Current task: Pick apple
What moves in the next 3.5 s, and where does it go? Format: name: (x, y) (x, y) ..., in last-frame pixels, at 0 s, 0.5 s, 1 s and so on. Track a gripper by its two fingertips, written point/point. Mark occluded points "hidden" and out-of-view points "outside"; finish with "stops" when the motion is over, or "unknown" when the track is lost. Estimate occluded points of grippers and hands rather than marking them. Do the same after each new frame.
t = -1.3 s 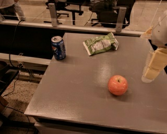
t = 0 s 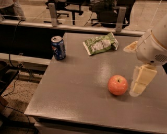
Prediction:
red apple: (118, 85) (118, 85) (118, 85) (118, 85) (118, 85) (118, 85) (117, 77) (116, 69)
robot gripper: (124, 50)/(133, 95) (121, 58)/(131, 102) (119, 63)/(128, 106) (117, 66)/(125, 107) (115, 71)/(120, 101) (114, 75)/(118, 96) (113, 68)/(117, 88) (112, 59)/(116, 80)

